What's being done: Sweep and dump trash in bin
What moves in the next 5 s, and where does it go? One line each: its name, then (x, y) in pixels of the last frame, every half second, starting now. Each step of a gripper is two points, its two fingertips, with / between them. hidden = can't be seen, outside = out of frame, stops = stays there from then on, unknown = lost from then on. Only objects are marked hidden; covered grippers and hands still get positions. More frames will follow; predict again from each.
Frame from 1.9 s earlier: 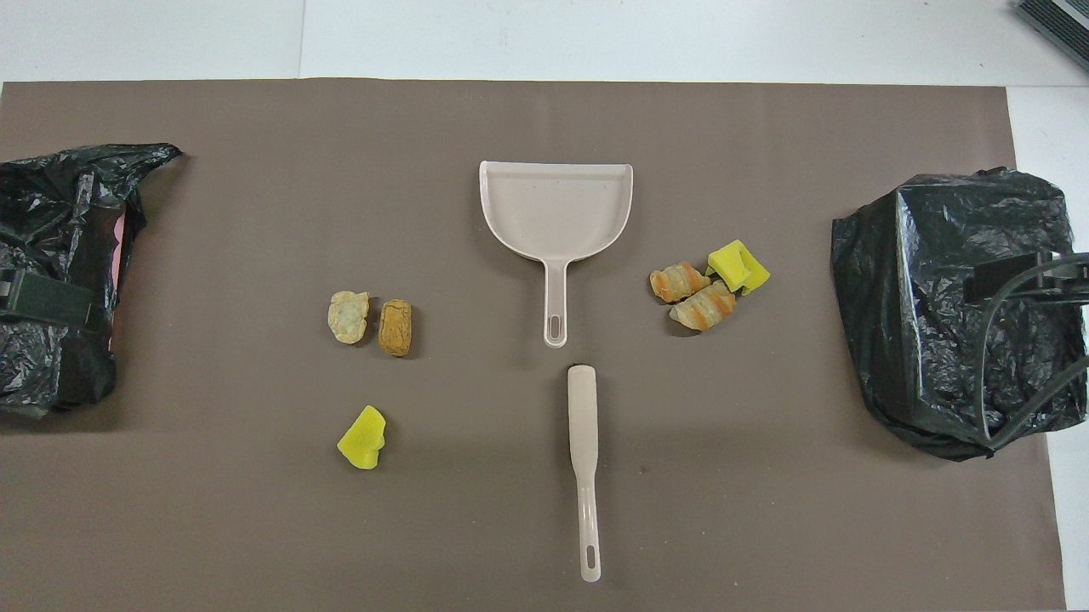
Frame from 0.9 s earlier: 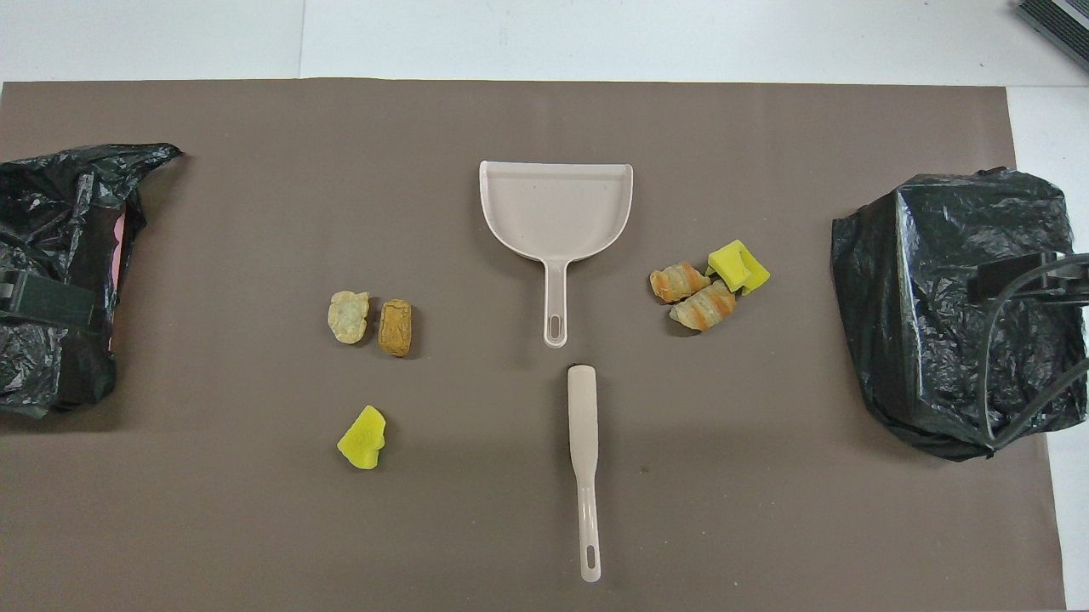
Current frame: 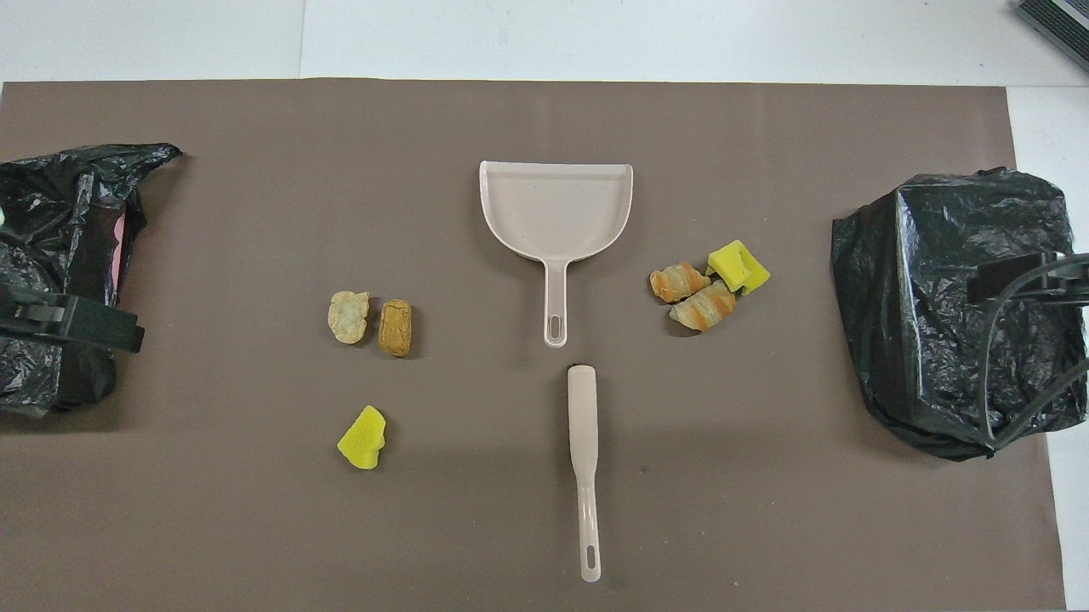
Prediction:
robot's left gripper: (131, 338)/(28, 326) (230, 350)/(130, 338) (353, 364)/(260, 354) (450, 393)/(361, 384) (521, 419)/(435, 412) (569, 450)/(488, 442) (609, 488)/(535, 478) (619, 504)/(549, 494) (620, 511)/(552, 504) (621, 517)/(558, 511) (588, 514)/(570, 513)
robot's right gripper: (1075, 291)/(975, 288) (1075, 291)/(975, 288) (1075, 291)/(975, 288) (1075, 291)/(975, 288) (1075, 291)/(975, 288) (1075, 291)/(976, 288) (1066, 287)/(967, 286) (930, 244)/(846, 241) (825, 234)/(755, 229) (758, 247)/(691, 242) (760, 247)/(692, 241)

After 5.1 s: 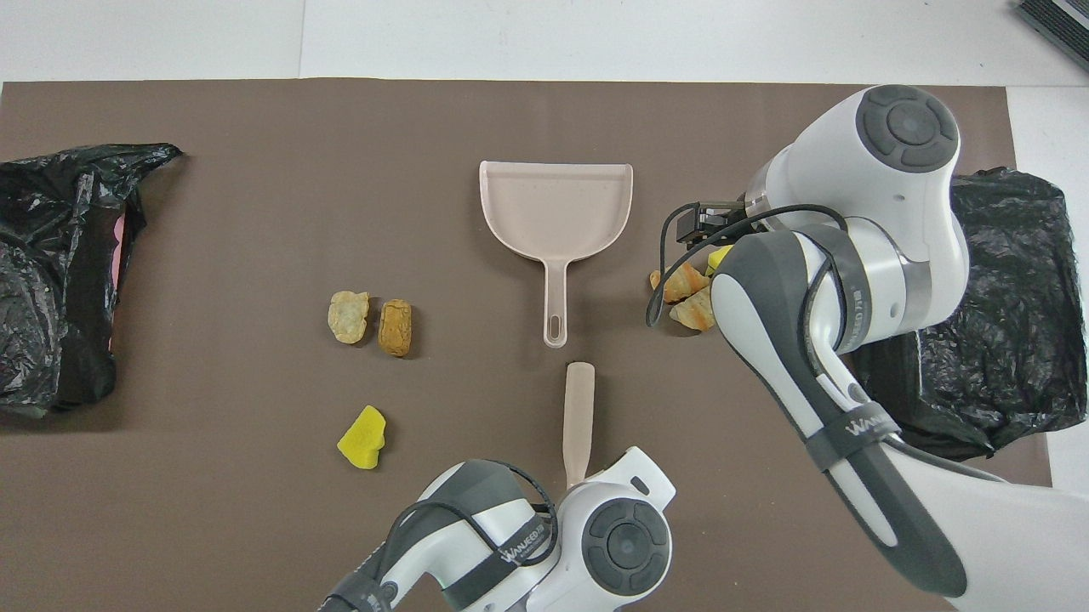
beige dustpan: (555, 229) (555, 229) (555, 229) (555, 229) (555, 229) (556, 229) (559, 228) (564, 277) (575, 339) (546, 348) (540, 349)
beige hand brush: (577, 468) (510, 454) (385, 405) (309, 402) (301, 457) (324, 488) (359, 491) (381, 466) (370, 414) (340, 407) (302, 392)
yellow-green sponge wedge: (362, 439) (362, 439) (362, 439) (362, 439) (362, 438) (362, 434) (361, 430) (364, 405) (364, 358) (360, 365) (359, 365)
robot's left gripper: (585, 513)/(568, 512) (520, 505)/(500, 505) (400, 443)/(380, 447) (327, 438)/(307, 444) (329, 497)/(311, 508) (375, 514)/(361, 530) (422, 503)/(414, 522) (443, 466)/(439, 485) (430, 430)/(421, 447) (369, 453)/(352, 463) (313, 426)/(294, 430)
robot's right gripper: (758, 247)/(690, 242) (710, 264)/(642, 255) (626, 291)/(562, 281) (581, 300)/(519, 291) (583, 302)/(525, 294) (567, 301)/(546, 298) (586, 285)/(565, 291) (653, 323)/(640, 342) (674, 349)/(670, 371) (645, 359)/(639, 380) (634, 363)/(629, 384)

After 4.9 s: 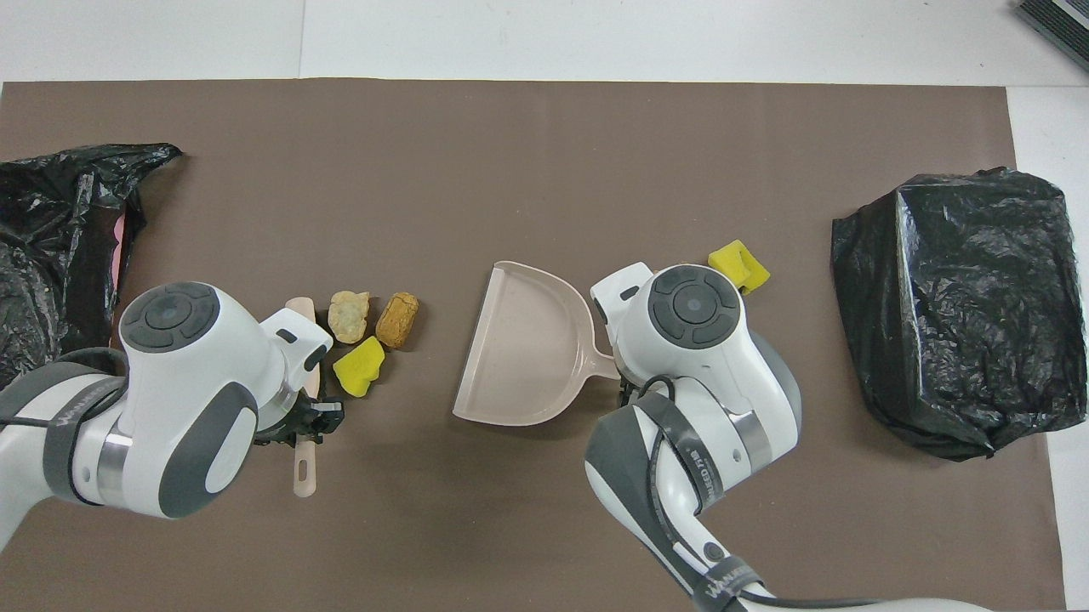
beige dustpan: (539, 348) (543, 355) (543, 355) (543, 355) (543, 354) (587, 320) (715, 265) (910, 265) (1023, 294) (1059, 315) (1058, 314)
beige hand brush: (303, 394) (300, 372) (396, 401) (482, 420) (435, 425) (448, 481) (492, 546) (511, 570) (518, 577) (520, 578) (528, 569)
pale striped pastry piece: (349, 316) (349, 316) (438, 333) (514, 350) (519, 352) (557, 317) (678, 262) (870, 262) (988, 292) (1029, 317) (1036, 323)
brown nugget: (397, 318) (397, 318) (464, 321) (533, 303) (539, 301) (583, 266) (715, 209) (913, 208) (1026, 234) (1050, 254) (1037, 260)
yellow-green sponge wedge: (359, 365) (359, 365) (445, 387) (524, 406) (506, 396) (539, 363) (657, 308) (852, 309) (982, 345) (1044, 370) (1063, 371)
robot's left gripper: (318, 434)/(299, 438) (307, 412)/(288, 413) (405, 443)/(388, 442) (499, 469)/(481, 468) (447, 469)/(428, 470) (456, 527)/(436, 529) (513, 609)/(493, 610) outside outside outside outside
robot's right gripper: (634, 362)/(629, 383) (635, 365)/(631, 386) (636, 365)/(631, 386) (637, 364)/(632, 385) (638, 364)/(633, 385) (663, 340)/(655, 361) (818, 278)/(809, 300) (1032, 290)/(1023, 312) outside outside outside

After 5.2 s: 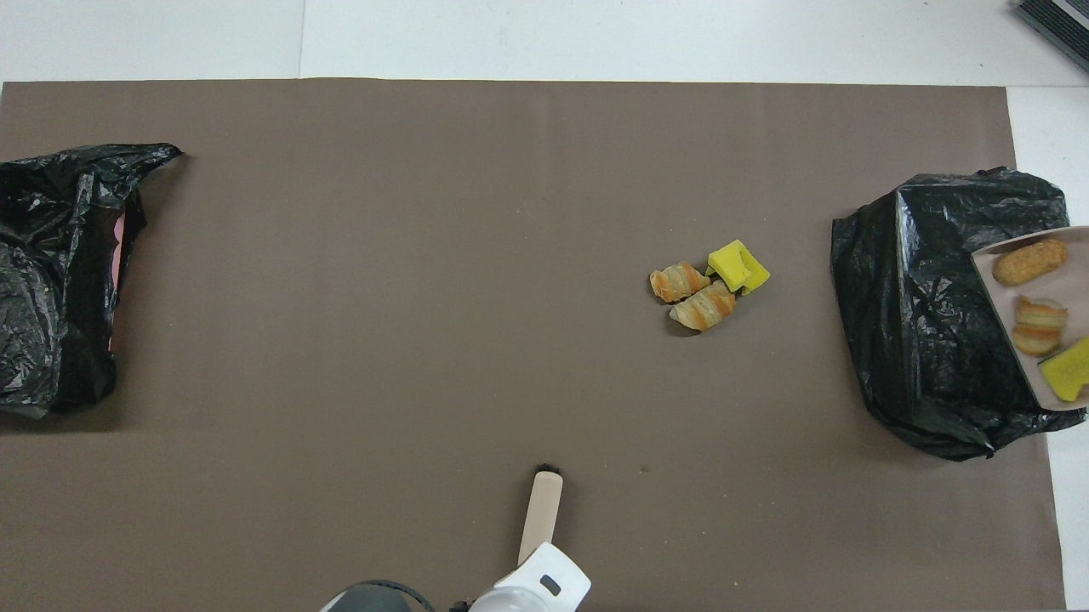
beige dustpan: (1055, 311) (1045, 301) (1047, 302) (1048, 306) (1057, 302) (1063, 298) (1049, 273) (942, 229) (785, 213) (634, 218) (542, 228)
pale striped pastry piece: (1038, 325) (1020, 319) (976, 316) (959, 315) stops
brown nugget: (1029, 262) (1011, 254) (1013, 256) (1018, 255) (977, 256) (943, 249) stops
yellow-green sponge wedge: (1069, 369) (1059, 355) (1029, 374) (1008, 388) stops
robot's left gripper: (549, 602)/(490, 607) (501, 476)/(427, 478) (398, 387)/(314, 391) (301, 362)/(208, 358) (158, 342)/(55, 339) (105, 319)/(0, 309) (105, 314)/(1, 300) (92, 317)/outside (91, 318)/outside (87, 318)/outside (72, 316)/outside
robot's right gripper: outside outside outside outside outside outside outside outside/(1078, 297) (846, 292)/(819, 302) (655, 298)/(630, 299) (539, 307)/(516, 304)

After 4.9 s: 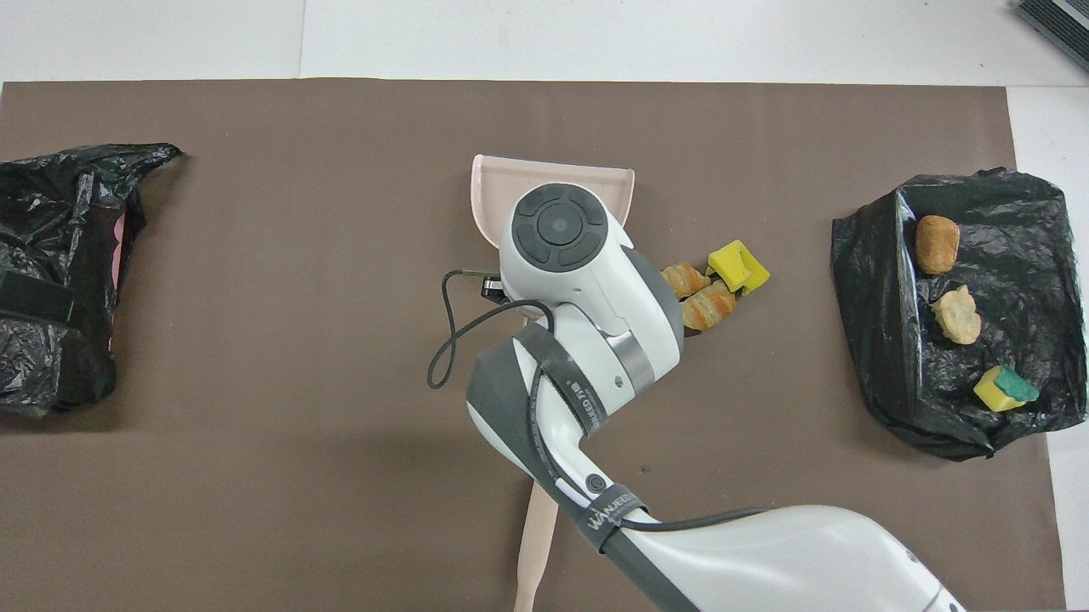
beige dustpan: (550, 228) (519, 233) stops
robot's left gripper: (72, 316)/outside (75, 316)/outside (79, 316)/outside (77, 316)/outside (83, 302)/outside (166, 282)/(66, 267) (333, 257)/(248, 247) (422, 269)/(345, 260) (505, 285)/(436, 281) (533, 296)/(467, 293) (538, 304)/(477, 302)
robot's right gripper: (547, 307)/(524, 303) (512, 312)/(491, 309) (521, 317)/(500, 314) (548, 305)/(491, 298) (594, 397)/(517, 388) (590, 539)/(517, 528) (564, 600)/(498, 585) outside outside outside outside

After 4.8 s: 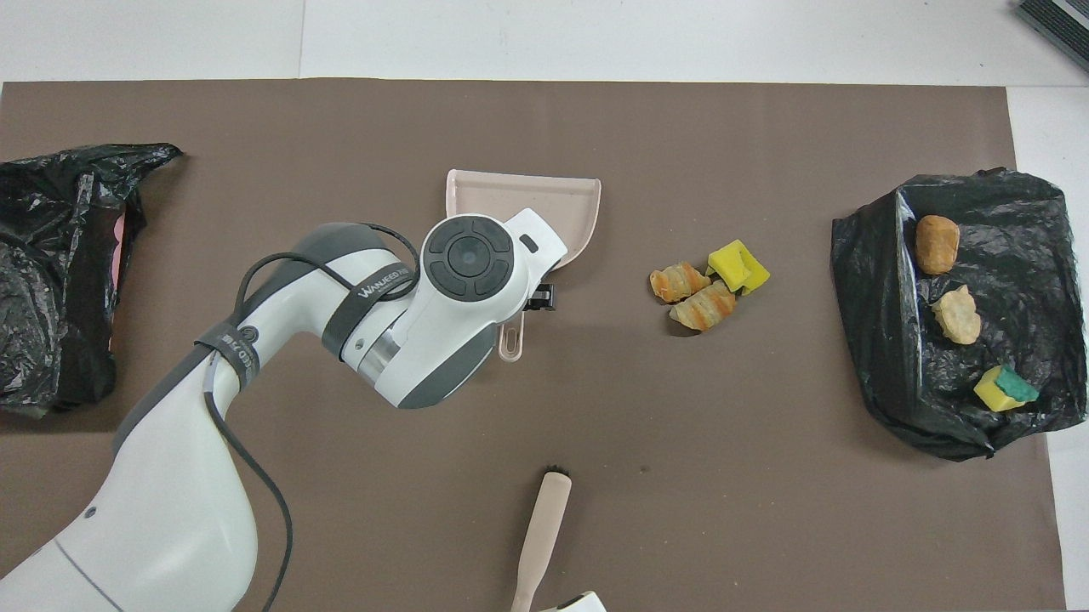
beige dustpan: (521, 238) (521, 238) (521, 238) (522, 230) (501, 236) (496, 270) (498, 292) (503, 310) (509, 327) stops
beige hand brush: (533, 566) (569, 554) (654, 529) (779, 452) (862, 377) (830, 324) (786, 319) (739, 329) (665, 348) (602, 360) (570, 360)
yellow sponge chunk: (737, 267) (737, 267) (737, 267) (737, 267) (737, 267) (737, 267) (718, 269) (692, 271) (623, 288) (558, 298) (522, 299)
short striped pastry piece: (677, 280) (677, 280) (677, 280) (677, 280) (677, 280) (677, 280) (666, 284) (651, 288) (585, 303) (522, 322) (490, 333)
long striped pastry piece: (703, 306) (703, 306) (703, 306) (703, 306) (703, 306) (703, 306) (694, 312) (683, 319) (629, 349) (562, 373) (529, 382)
robot's left gripper: (530, 300)/(467, 297) (542, 299)/(481, 297) (526, 294)/(496, 293) (522, 292)/(501, 290) (481, 306)/(461, 295) (448, 312)/(435, 294) (431, 317)/(424, 297) (434, 328)/(431, 307) (437, 345)/(434, 324) (434, 356)/(431, 335) (433, 357)/(430, 336)
robot's right gripper: outside outside (658, 610)/(635, 605) (790, 525)/(767, 523) (882, 441)/(859, 443) (846, 361)/(827, 364) (844, 351)/(825, 356) (773, 371)/(755, 374) (681, 399)/(664, 401) (600, 422)/(583, 421) (571, 412)/(554, 409)

